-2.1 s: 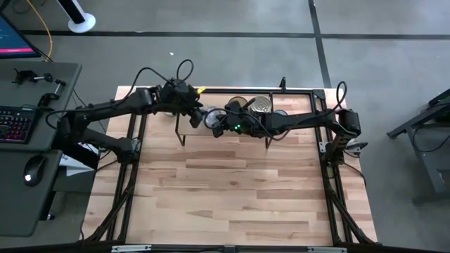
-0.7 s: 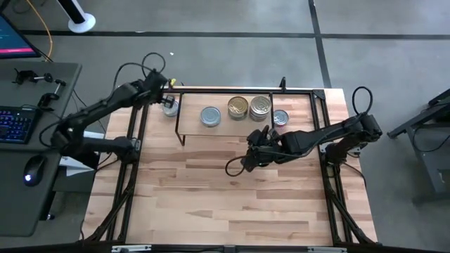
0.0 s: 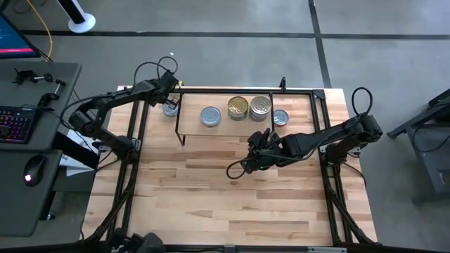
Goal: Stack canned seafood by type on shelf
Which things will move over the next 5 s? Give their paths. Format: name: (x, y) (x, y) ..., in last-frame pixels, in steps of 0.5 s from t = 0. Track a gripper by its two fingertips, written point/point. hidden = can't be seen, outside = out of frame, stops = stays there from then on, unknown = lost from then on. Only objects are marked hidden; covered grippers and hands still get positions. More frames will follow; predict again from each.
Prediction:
light blue seafood can: (170, 108) (171, 108) (172, 109) (167, 117) (163, 125) (161, 133) (169, 139) (170, 144) (169, 149) (174, 157) (192, 170)
robot's left gripper: (160, 96)/(160, 96) (167, 106)/(167, 106) (171, 104)/(171, 104) (168, 108)/(168, 108) (158, 120)/(158, 120) (155, 133)/(155, 133) (163, 137)/(163, 137) (167, 145)/(167, 145) (160, 150)/(160, 150) (169, 163)/(169, 163) (195, 179)/(195, 179)
robot's right gripper: (249, 149)/(249, 149) (249, 149)/(249, 149) (248, 149)/(248, 149) (247, 149)/(247, 149) (248, 148)/(248, 148) (248, 147)/(248, 147) (248, 146)/(248, 146) (248, 146)/(248, 146) (248, 145)/(248, 145) (248, 148)/(248, 148) (259, 171)/(259, 171)

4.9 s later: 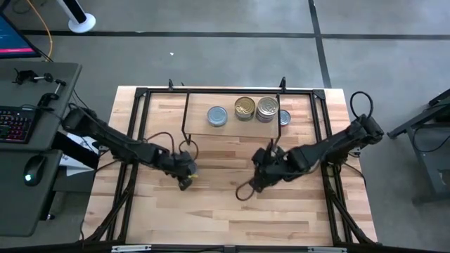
light blue seafood can: (188, 168) (210, 177) (221, 182) stops
robot's left gripper: (189, 177)/(189, 177) (218, 183)/(218, 183) (223, 176)/(223, 176) (214, 179)/(214, 179) (213, 182)/(213, 182) (214, 182)/(214, 182) (212, 184)/(212, 184) (209, 183)/(209, 183) (208, 182)/(208, 182) (212, 177)/(212, 177) (211, 184)/(211, 184)
robot's right gripper: (255, 167)/(255, 167) (262, 192)/(262, 192) (244, 186)/(244, 186) (237, 177)/(237, 177) (236, 178)/(236, 178) (231, 181)/(231, 181) (227, 186)/(227, 186) (220, 186)/(220, 186) (217, 180)/(217, 180) (233, 184)/(233, 184) (229, 186)/(229, 186)

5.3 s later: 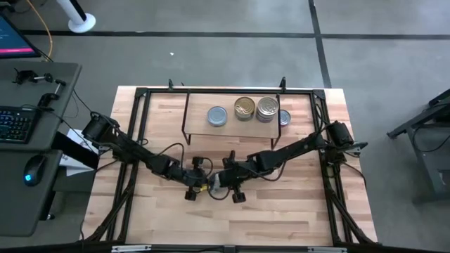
light blue seafood can: (217, 182) (213, 179) hidden hidden hidden hidden hidden hidden (208, 120) (210, 119) (212, 116)
robot's left gripper: (208, 182)/(208, 182) (205, 182)/(205, 182) (187, 176)/(187, 176) (183, 173)/(183, 173) (184, 172)/(184, 172) (184, 172)/(184, 172) (188, 170)/(188, 170) (190, 172)/(190, 172) (185, 156)/(185, 156) (183, 150)/(183, 150) (188, 155)/(188, 155)
robot's right gripper: (221, 188)/(221, 188) (216, 184)/(216, 184) (210, 166)/(208, 163) (222, 171)/(213, 163) (218, 174)/(208, 167) (214, 180)/(205, 173) (212, 187)/(203, 178) (212, 188)/(205, 182) (205, 156)/(202, 151) (216, 112)/(215, 107) (218, 116)/(217, 108)

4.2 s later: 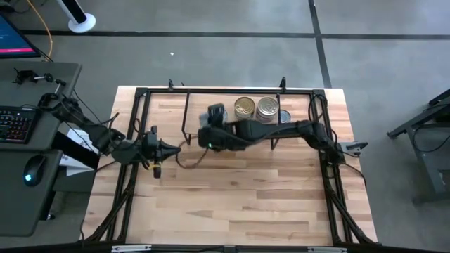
light blue seafood can: (208, 120) (211, 118) (213, 115) (217, 112) stops
pink-labelled seafood can: (283, 117) (283, 117) (283, 117) (283, 117) (283, 117) (283, 117) (283, 117) (283, 117) (283, 117) (284, 126) (286, 139)
robot's left gripper: (181, 150)/(181, 150) (185, 152)/(185, 152) (189, 154)/(189, 154) (190, 155)/(190, 155) (190, 153)/(190, 153) (191, 156)/(191, 156) (193, 155)/(193, 155) stops
robot's right gripper: (209, 126)/(209, 120) (217, 111)/(216, 106) (215, 120)/(214, 112) (217, 124)/(216, 113) (216, 121)/(215, 110) (223, 147)/(224, 135) (286, 162)/(286, 162) (290, 133)/(290, 133) (286, 121)/(286, 121) (282, 122)/(282, 122) (284, 137)/(284, 137)

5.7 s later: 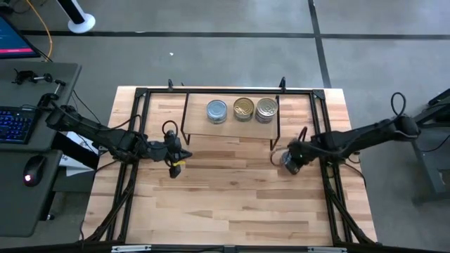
pink-labelled seafood can: (289, 159) (275, 177) (239, 180) (224, 183) (225, 183) (223, 183) (217, 182) (213, 182) hidden hidden (192, 141)
robot's left gripper: (192, 155)/(192, 155) (198, 155)/(198, 155) (211, 177)/(211, 177) (212, 178)/(212, 178) (216, 182)/(216, 182) (216, 182)/(216, 182) (208, 183)/(208, 183) (185, 174)/(185, 174) (183, 174)/(183, 174) (192, 175)/(192, 175) (170, 136)/(170, 136)
robot's right gripper: (292, 164)/(292, 164) (279, 185)/(279, 185) (235, 186)/(235, 186) (232, 183)/(232, 183) (239, 188)/(239, 188) (233, 185)/(233, 185) (222, 185)/(222, 185) (212, 183)/(211, 180) (216, 188)/(208, 177) (215, 184)/(210, 178) (199, 144)/(197, 138)

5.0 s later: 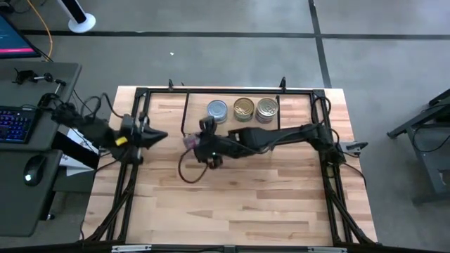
pink-labelled seafood can: (192, 141) (191, 122) (200, 114) stops
robot's left gripper: (170, 136)/(170, 136) (169, 136)/(169, 136) (169, 133)/(169, 133) (169, 131)/(169, 131) (169, 131)/(169, 131) (170, 133)/(170, 133) (180, 137)/(180, 137) (192, 132)/(192, 132) (183, 135)/(183, 135) (183, 142)/(183, 142) (183, 146)/(183, 146)
robot's right gripper: (199, 144)/(197, 138) (196, 121)/(196, 116) (204, 114)/(204, 109) (200, 122)/(201, 115) (206, 122)/(207, 113) (205, 123)/(206, 113) (229, 167)/(228, 165) (263, 164)/(263, 164) (266, 162)/(266, 162) (272, 164)/(272, 164) (274, 158)/(274, 158)

